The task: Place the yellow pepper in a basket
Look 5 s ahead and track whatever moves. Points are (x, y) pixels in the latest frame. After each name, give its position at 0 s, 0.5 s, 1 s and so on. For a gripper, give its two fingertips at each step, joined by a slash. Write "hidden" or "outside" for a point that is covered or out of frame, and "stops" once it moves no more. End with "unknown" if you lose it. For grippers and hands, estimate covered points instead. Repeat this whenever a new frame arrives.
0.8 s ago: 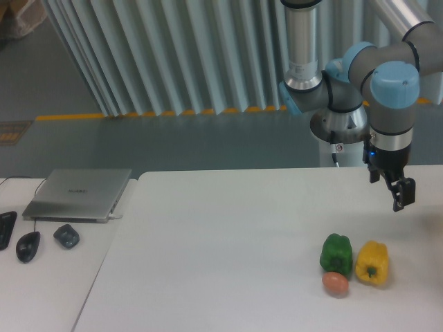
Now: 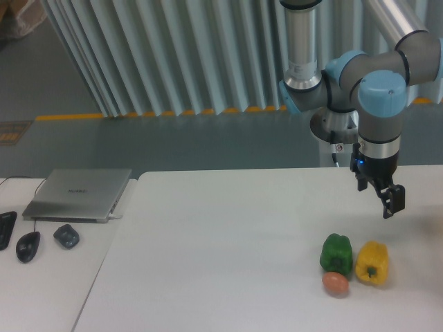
yellow bell pepper: (372, 263) (372, 263) (372, 263) (372, 263) (372, 263) (372, 263) (372, 263) (372, 263) (373, 263) (380, 264) (397, 255)
gripper: (386, 216)/(362, 191) (393, 225)/(367, 201) (396, 237)/(358, 220) (409, 250)/(367, 239) (408, 264)/(366, 254) (395, 272)/(355, 260) (404, 268)/(362, 257) (399, 267)/(358, 256) (395, 268)/(356, 256) (392, 269)/(366, 261) (393, 264)/(376, 259)

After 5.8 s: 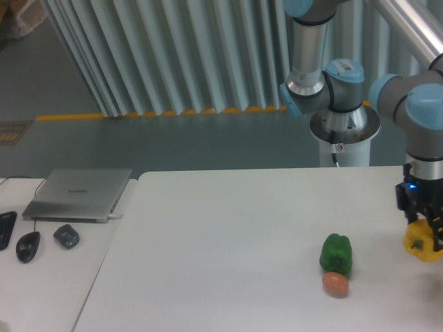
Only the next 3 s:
yellow bell pepper: (423, 241) (442, 238) hidden hidden hidden hidden hidden
gripper: (433, 247)/(419, 236) outside outside outside outside outside (439, 243)/(414, 216)

